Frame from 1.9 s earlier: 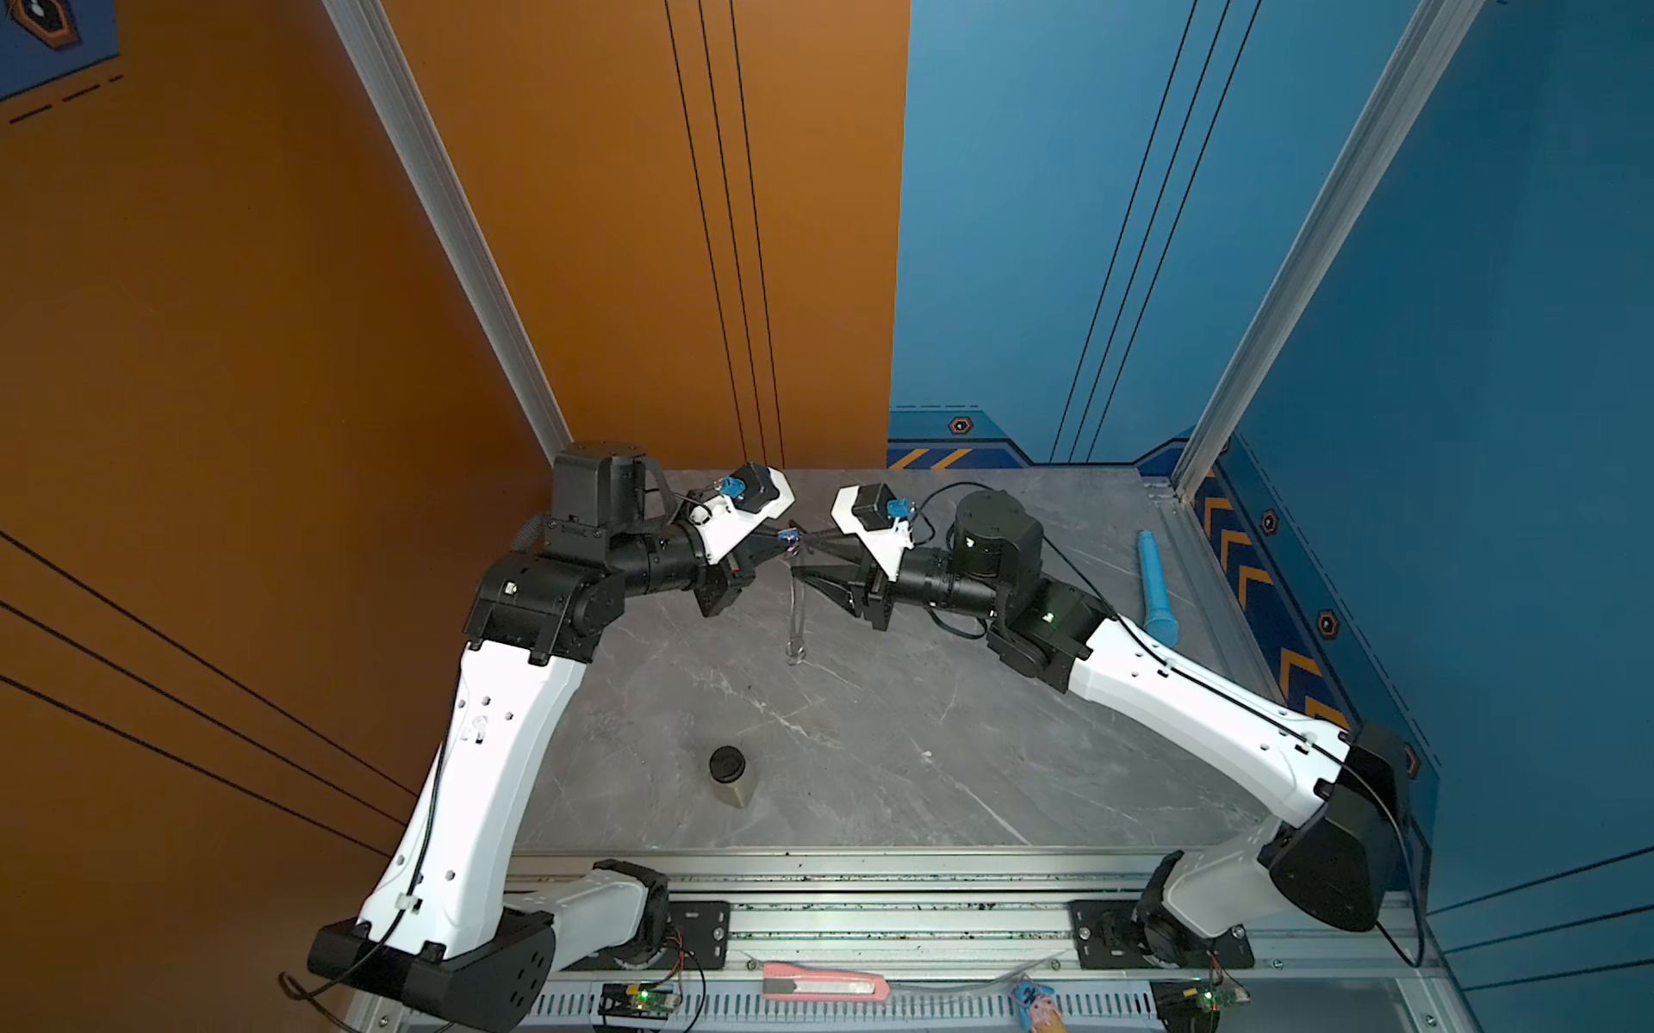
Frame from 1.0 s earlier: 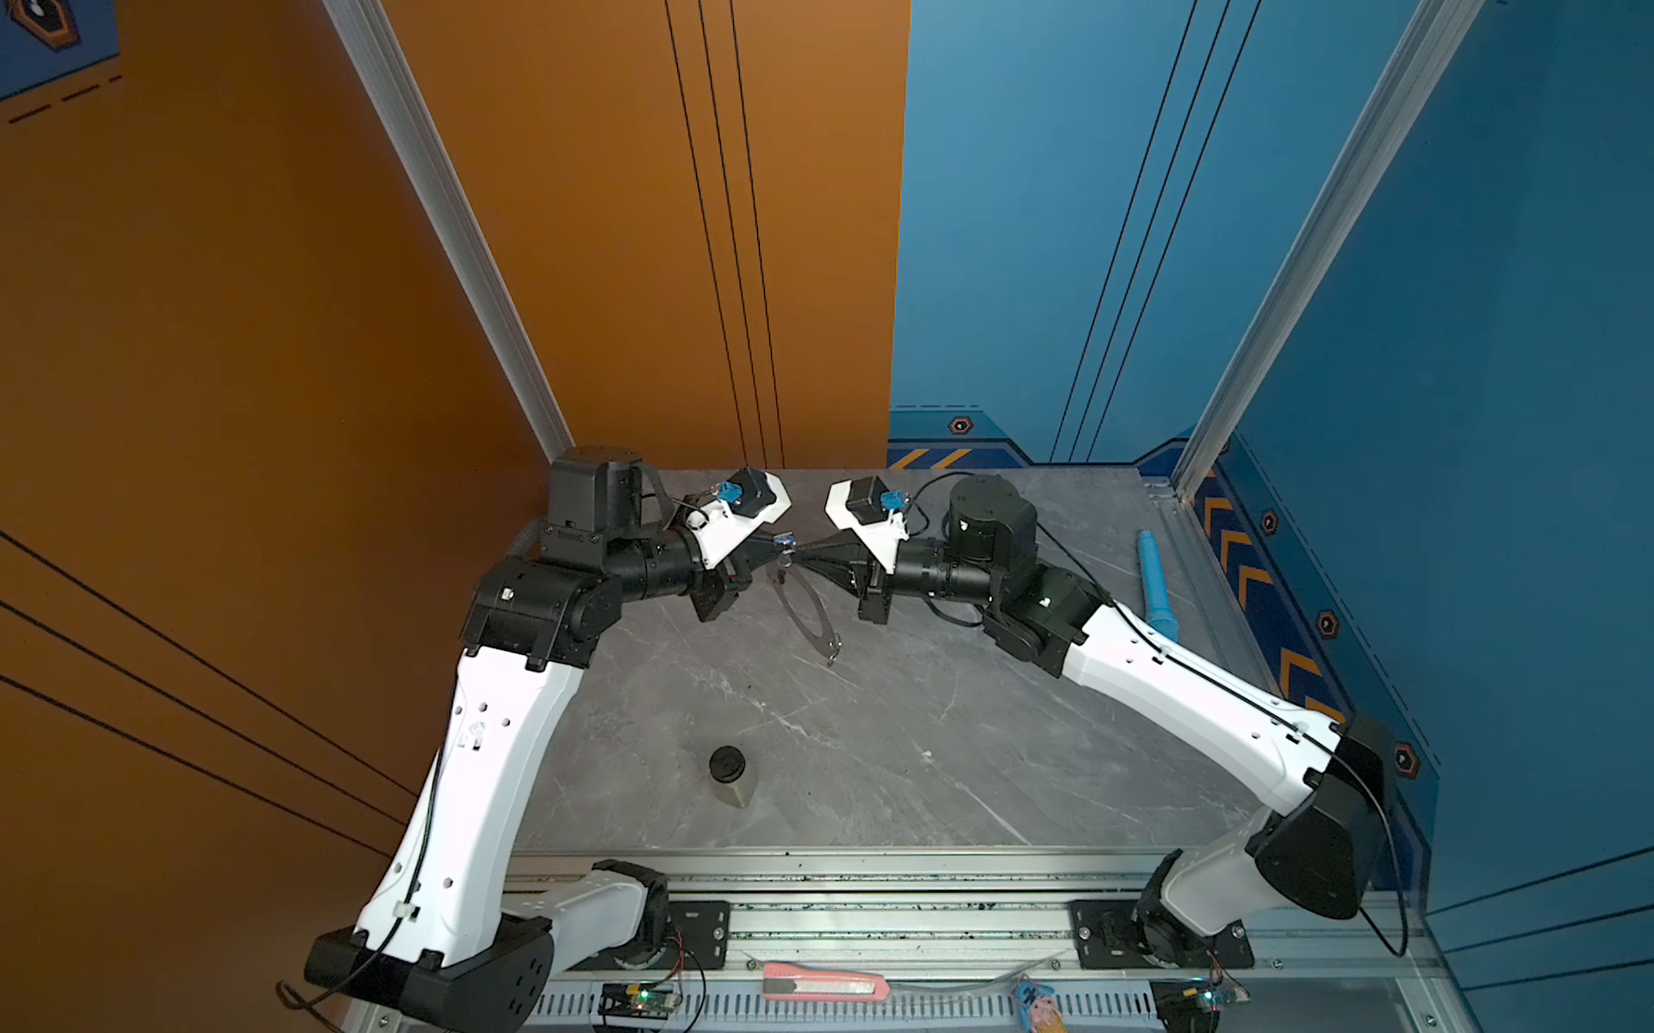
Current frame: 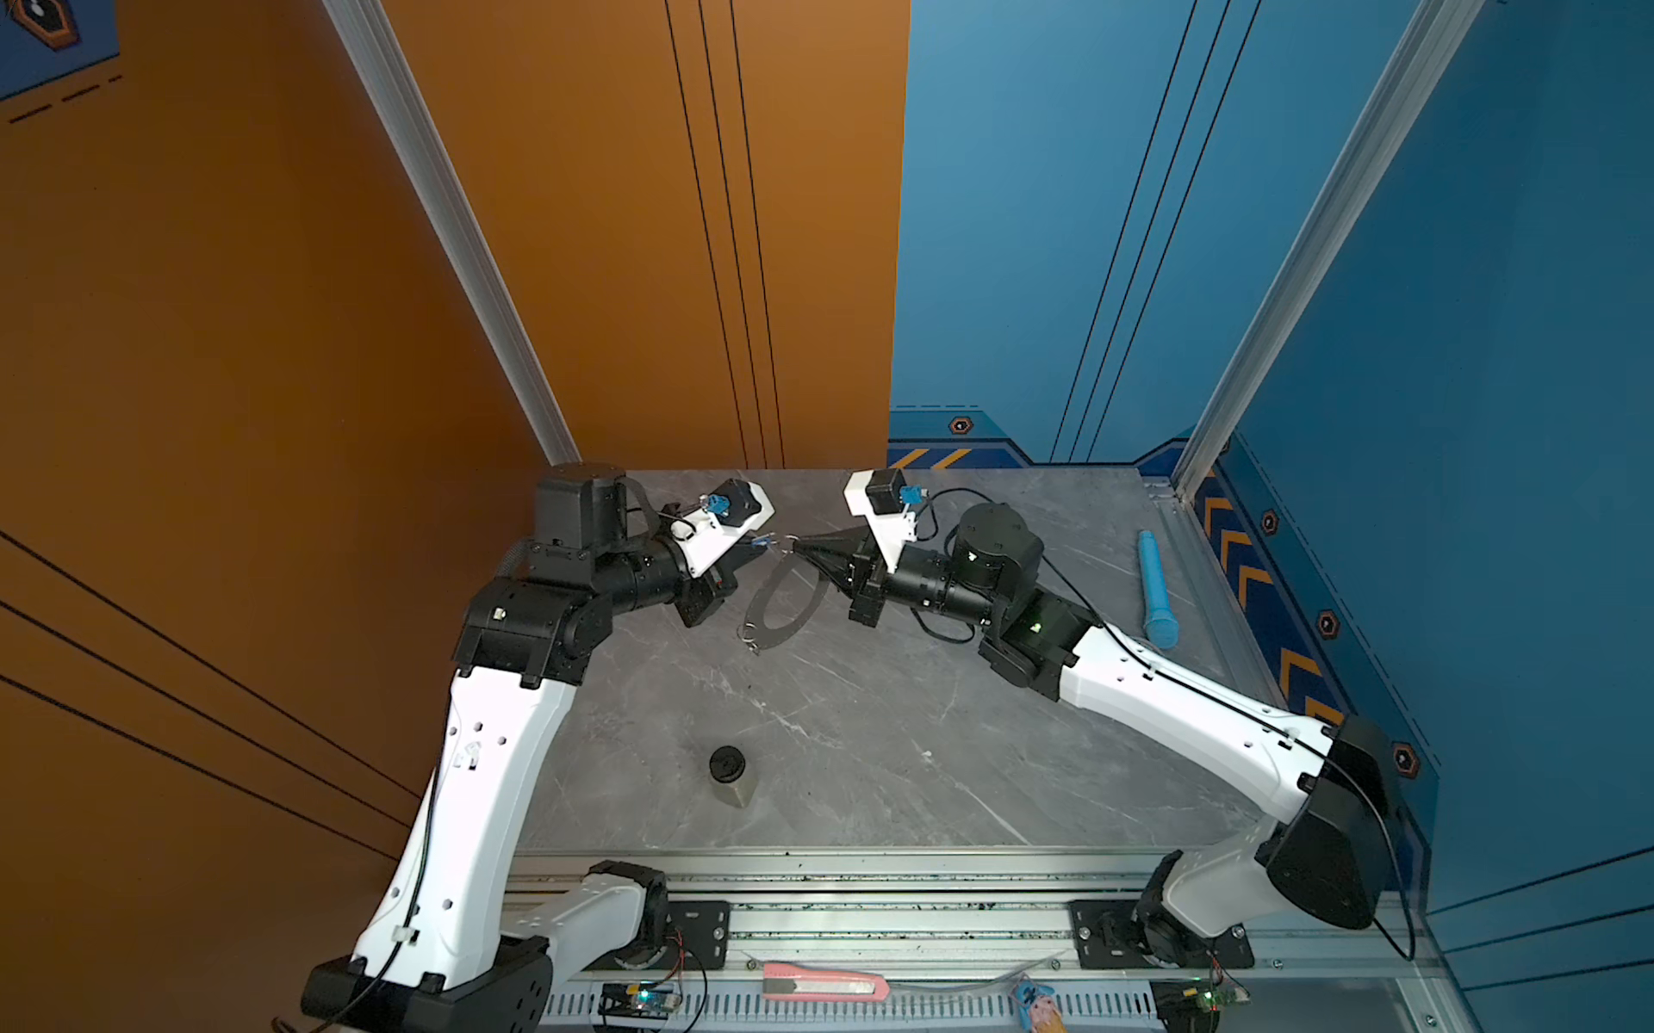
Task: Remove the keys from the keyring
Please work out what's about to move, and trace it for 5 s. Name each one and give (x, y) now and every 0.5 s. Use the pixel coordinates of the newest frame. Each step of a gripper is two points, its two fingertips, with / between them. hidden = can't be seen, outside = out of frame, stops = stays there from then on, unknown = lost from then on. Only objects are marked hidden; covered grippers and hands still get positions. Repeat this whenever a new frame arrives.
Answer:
large flat metal keyring disc: (783, 594) (781, 584) (788, 578) (791, 586) (804, 594) (760, 721) stops
key with blue tag: (762, 540) (765, 532) (770, 542) (775, 545) (773, 542) (762, 532) (761, 580) hidden (902, 679) (906, 675) (912, 669)
key with black tag: (752, 643) (752, 635) (781, 635) (786, 643) (804, 656) (713, 671) (713, 684) (713, 690) hidden hidden (713, 690)
robot's left gripper: (759, 545)/(760, 547) (765, 540)/(766, 542) (776, 551)/(777, 553) (780, 555)/(781, 557) (776, 547)/(778, 549) (765, 537)/(766, 538) (750, 579)/(752, 579) (817, 640)/(819, 641) (893, 668)/(895, 668) (891, 655)/(917, 661) (807, 661)/(845, 673)
robot's right gripper: (796, 545)/(797, 544) (793, 530)/(794, 530) (795, 526)/(795, 525) (791, 529)/(791, 528) (797, 535)/(799, 533) (801, 544)/(802, 541) (859, 593)/(872, 580) (923, 625)/(951, 609) (974, 643)/(1009, 630) (981, 640)/(1019, 629) (970, 648)/(1008, 636)

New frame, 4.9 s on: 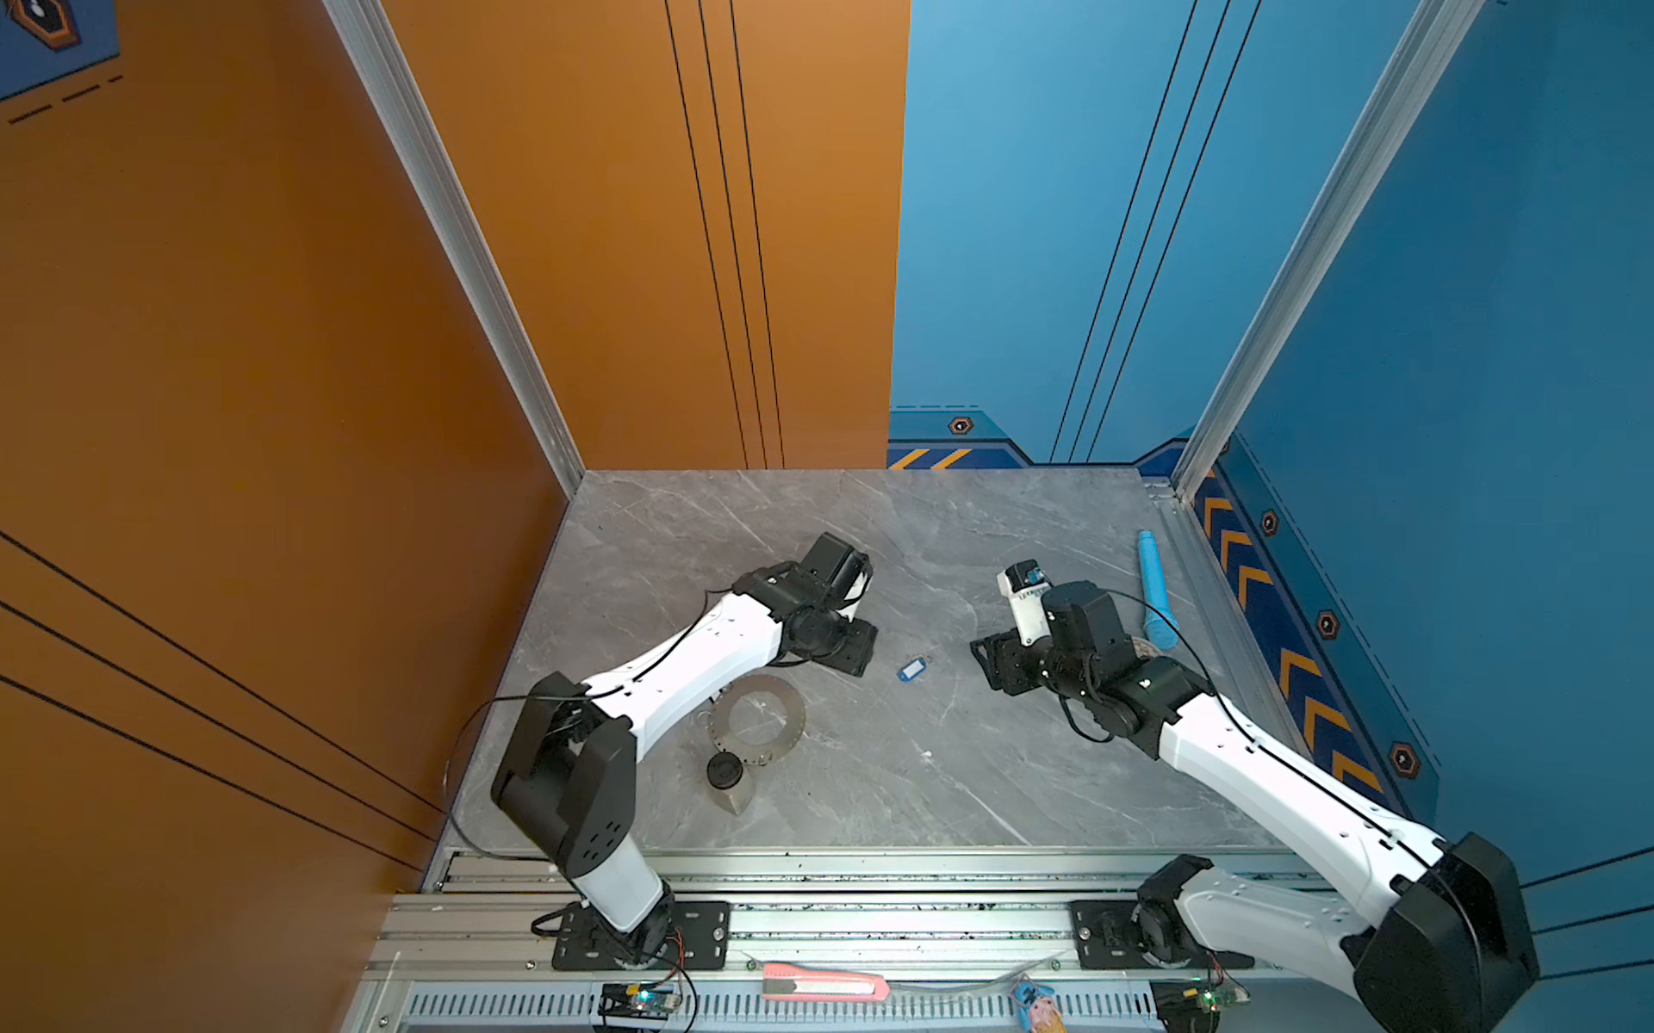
large flat metal keyring disc: (757, 718) (757, 718) (757, 718) (761, 718) (765, 718) (766, 716) (768, 715) (773, 709) (777, 703) (773, 674) (796, 564)
key with black tag: (713, 690) hidden hidden hidden hidden hidden hidden hidden hidden hidden (765, 568)
robot's left gripper: (832, 644)/(868, 656) (752, 722)/(791, 734) (692, 714)/(730, 708) (710, 717)/(741, 708) (720, 716)/(750, 706) (710, 712)/(739, 703) (728, 706)/(753, 697) (731, 694)/(752, 684) (760, 698)/(765, 695) (760, 657)/(761, 656) (772, 544)/(773, 543)
robot's right gripper: (973, 647)/(1011, 636) (952, 653)/(990, 641) (891, 674)/(929, 667) (839, 713)/(871, 710) (812, 714)/(841, 715) (797, 708)/(825, 710) (790, 706)/(817, 709) (794, 702)/(819, 705) (797, 700)/(820, 705) (824, 659)/(852, 668) (828, 592)/(852, 606)

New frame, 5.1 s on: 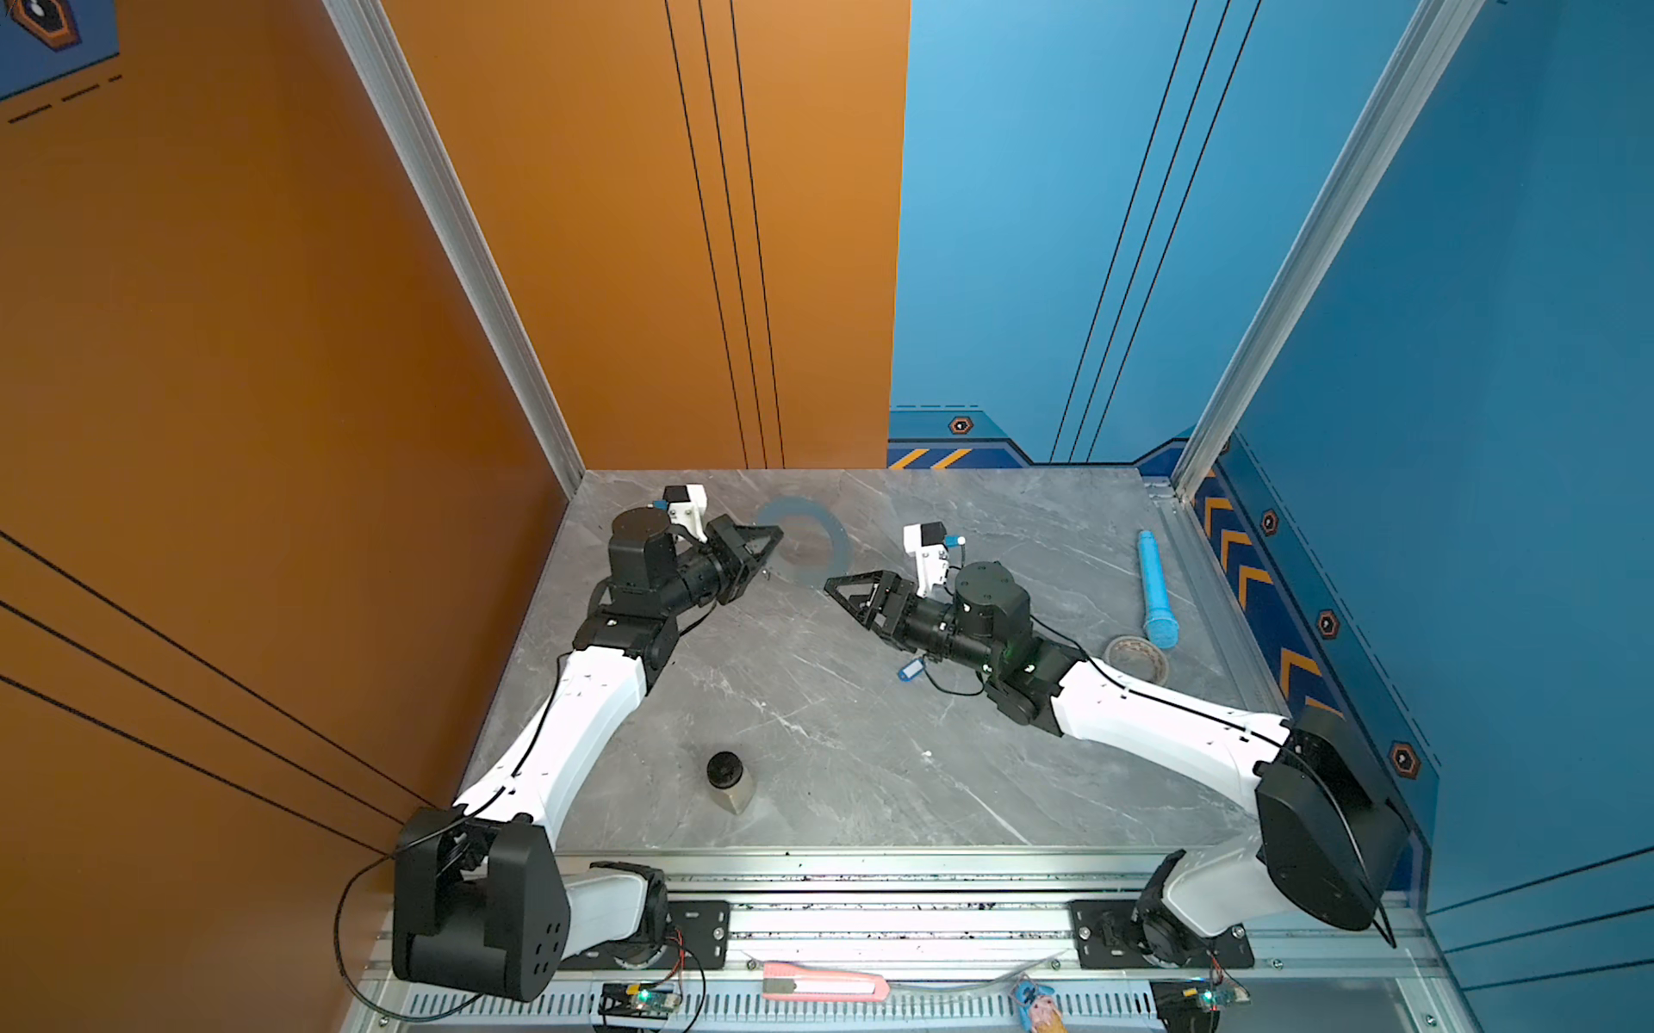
large flat metal keyring disc: (801, 542) (798, 508) (793, 480) (826, 463) (858, 462) (863, 465) (856, 462) (852, 459) (851, 457) (858, 460) (858, 501)
key with black tag: (765, 568) hidden hidden (778, 511) (795, 525) (805, 532) (810, 526) (810, 522) (809, 522) (808, 525) (794, 529)
robot's left gripper: (780, 532)/(780, 532) (783, 498)/(784, 498) (770, 484)/(770, 483) (750, 499)/(756, 478) (746, 524)/(773, 531) (800, 530)/(825, 555) (804, 513)/(830, 536) (802, 505)/(820, 520) (813, 515)/(820, 521) (816, 526)/(817, 527) (798, 525)/(799, 526)
robot's right gripper: (828, 586)/(848, 601) (813, 542)/(817, 556) (805, 513)/(805, 514) (824, 500)/(824, 500) (883, 493)/(883, 493) (880, 495)/(880, 495) (874, 496)/(874, 496) (871, 493)/(871, 493) (870, 493)/(870, 494) (879, 492)/(879, 492) (879, 534)/(882, 536)

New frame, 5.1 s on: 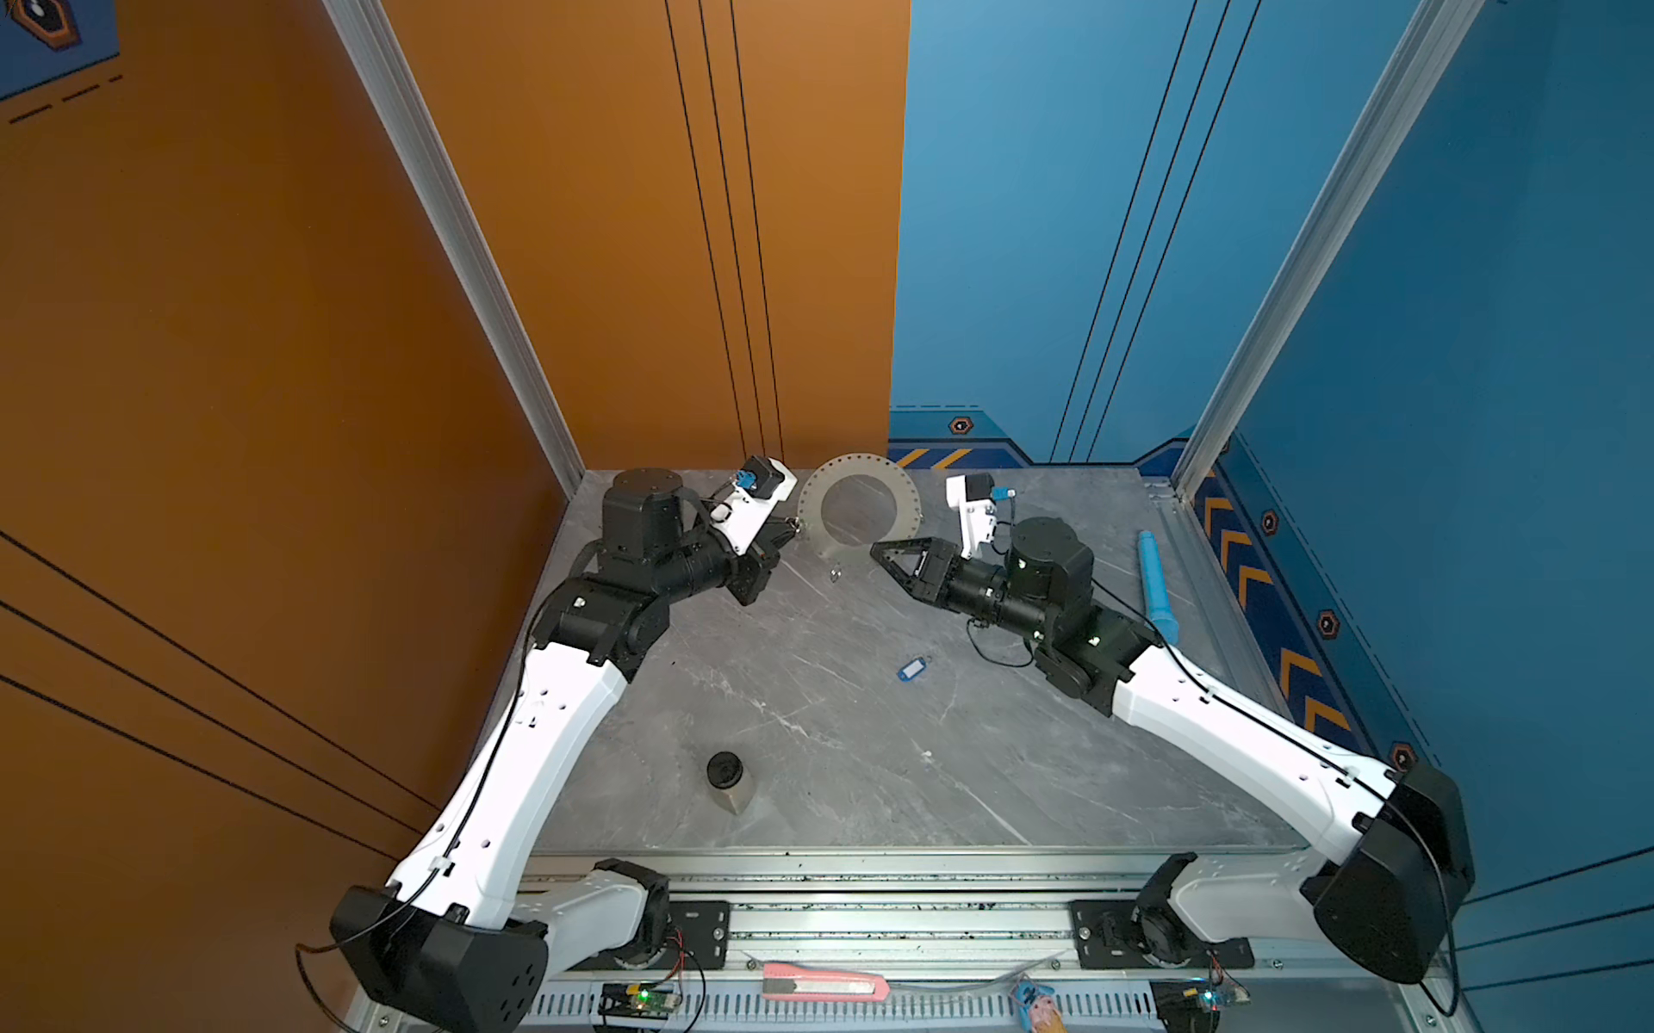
large flat metal keyring disc: (858, 509) (838, 560) (835, 574) (802, 598) (797, 606) (818, 611) (835, 595) (801, 591) (790, 602) (789, 613) (792, 616)
robot's left gripper: (794, 527)/(796, 528) (786, 537)/(787, 539) (789, 546)/(790, 548) (800, 552)/(801, 554) (806, 555)/(807, 558) (805, 555)/(807, 557) (801, 563)/(802, 565) (792, 564)/(794, 565) stops
robot's right gripper: (873, 549)/(880, 552) (876, 610)/(895, 616) (894, 601)/(916, 597) (855, 570)/(866, 557) (826, 575)/(832, 562) (813, 578)/(818, 566) (822, 582)/(835, 555) (829, 630)/(844, 604) (804, 624)/(814, 609) (800, 587)/(809, 576) (798, 578)/(803, 572)

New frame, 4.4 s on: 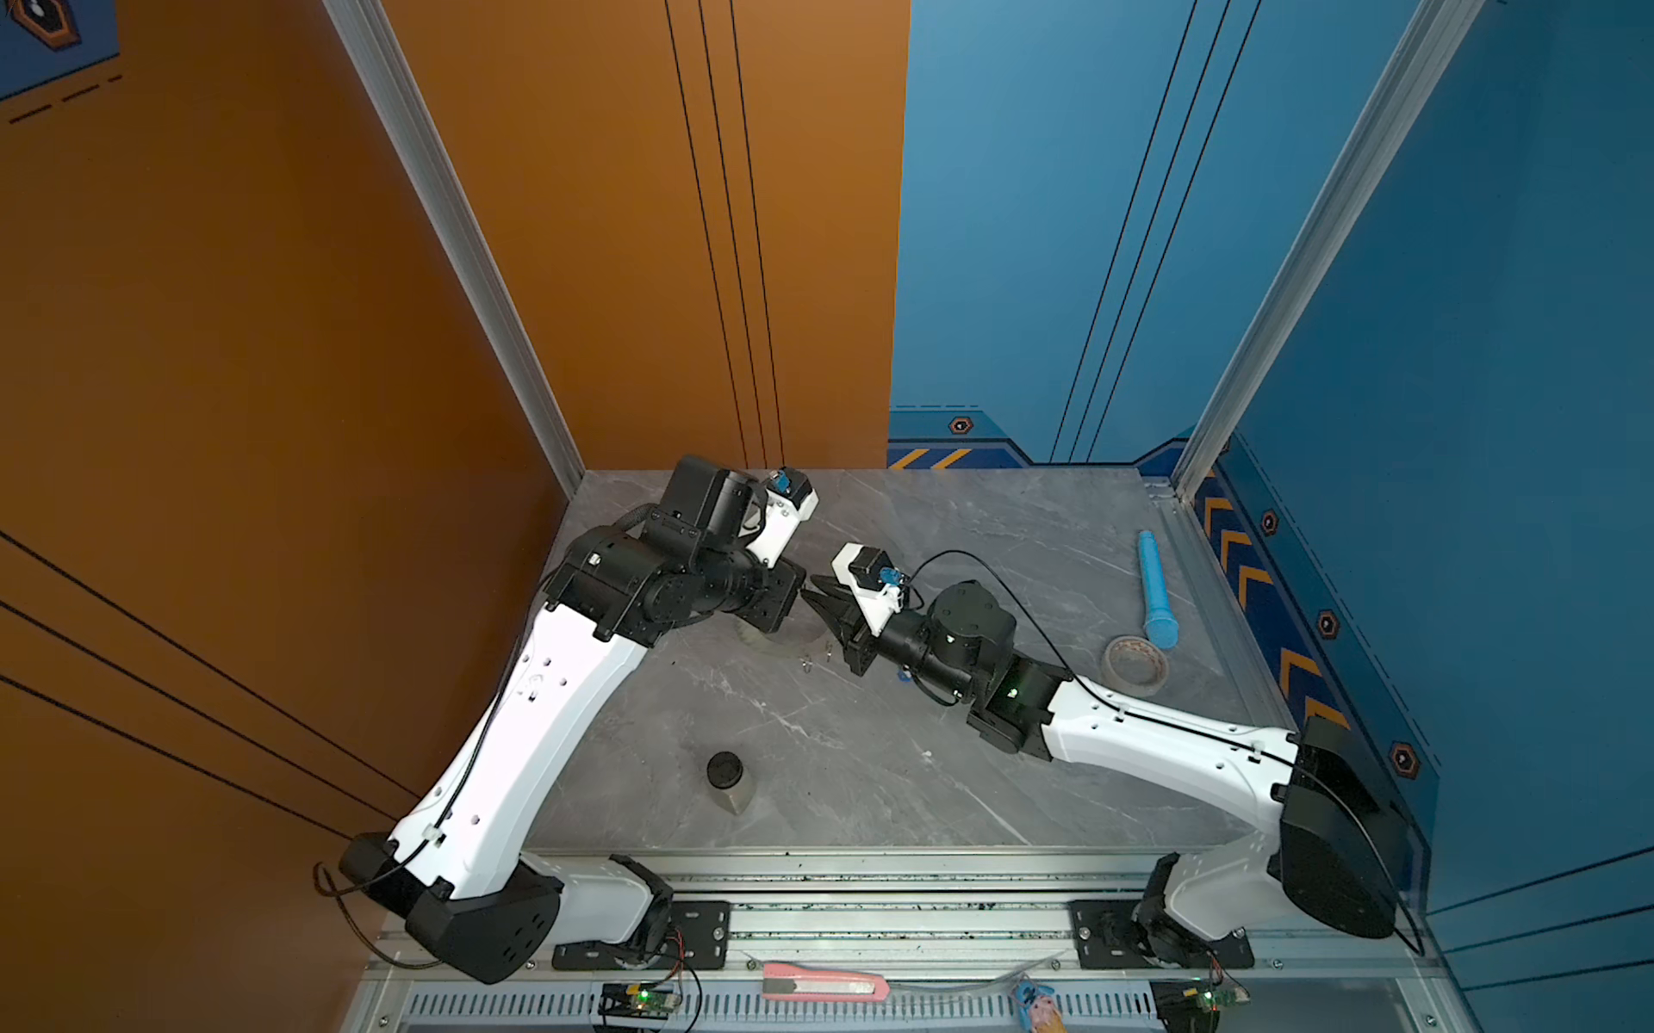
large flat metal keyring disc: (788, 612) (792, 615) (795, 619) (799, 622) (796, 620) (795, 619) (804, 625) (819, 640) (824, 643) (815, 647) (786, 643)
robot's left gripper: (795, 583)/(797, 584) (792, 577)/(794, 578) (795, 579)/(797, 580) (797, 583)/(799, 584) (784, 576)/(786, 577) (782, 580)/(784, 581) (788, 582)/(790, 583) (795, 601)/(796, 601) (797, 602)/(799, 603) (787, 607)/(789, 607) (774, 611)/(776, 611)
robot's right gripper: (802, 593)/(811, 582) (799, 579)/(804, 572) (803, 571)/(808, 564) (799, 574)/(806, 564) (801, 571)/(802, 570) (801, 574)/(802, 574) (806, 578)/(807, 577) (811, 592)/(811, 591) (816, 594)/(820, 588) (812, 607)/(820, 593) (795, 648)/(806, 626)

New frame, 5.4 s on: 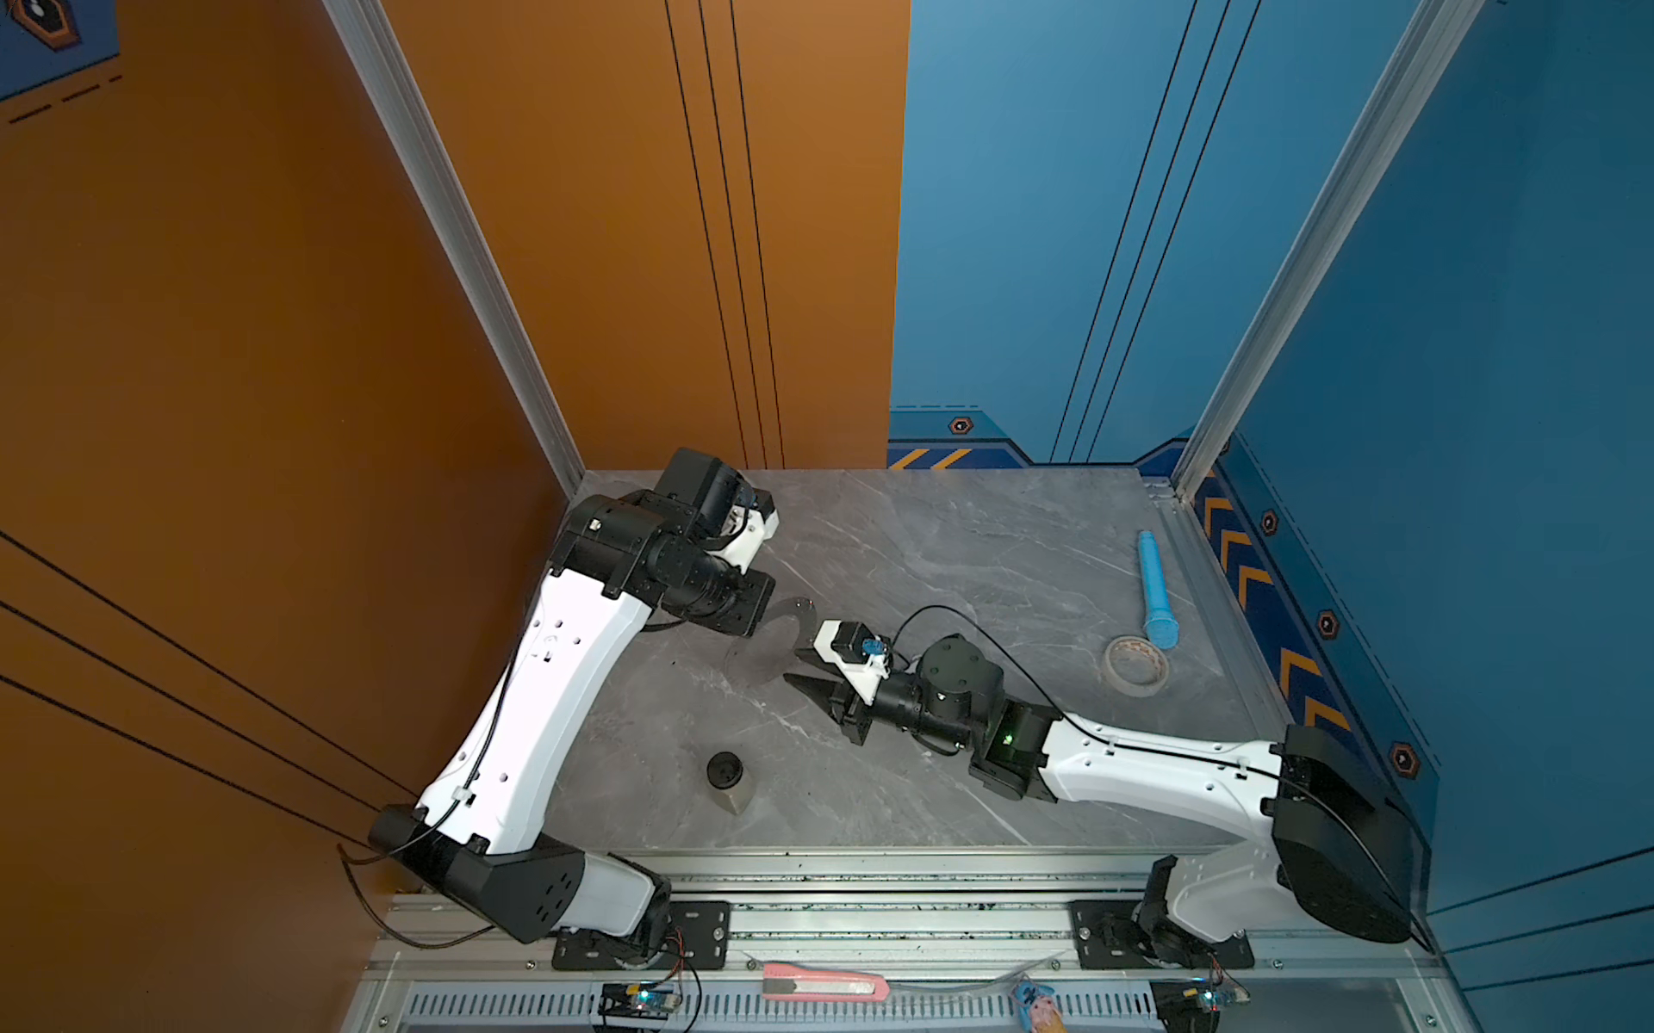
large flat metal keyring disc: (773, 638) (754, 656) (747, 678) (761, 694) (770, 687) (766, 692) (772, 690) (773, 681) stops
robot's left gripper: (755, 614)/(757, 614) (746, 642)/(749, 643) (744, 652)/(746, 653) (746, 654)/(748, 654) (733, 650)/(734, 650) (738, 650)/(740, 650) (749, 653)/(751, 653) (755, 646)/(757, 646) (756, 639)/(758, 639) stops
robot's right gripper: (786, 676)/(796, 655) (768, 670)/(777, 654) (750, 664)/(759, 649) (748, 655)/(751, 650) (755, 650)/(755, 649) (760, 649)/(761, 648) (766, 646)/(766, 645) (778, 640)/(778, 639) (785, 632)/(785, 632) stops

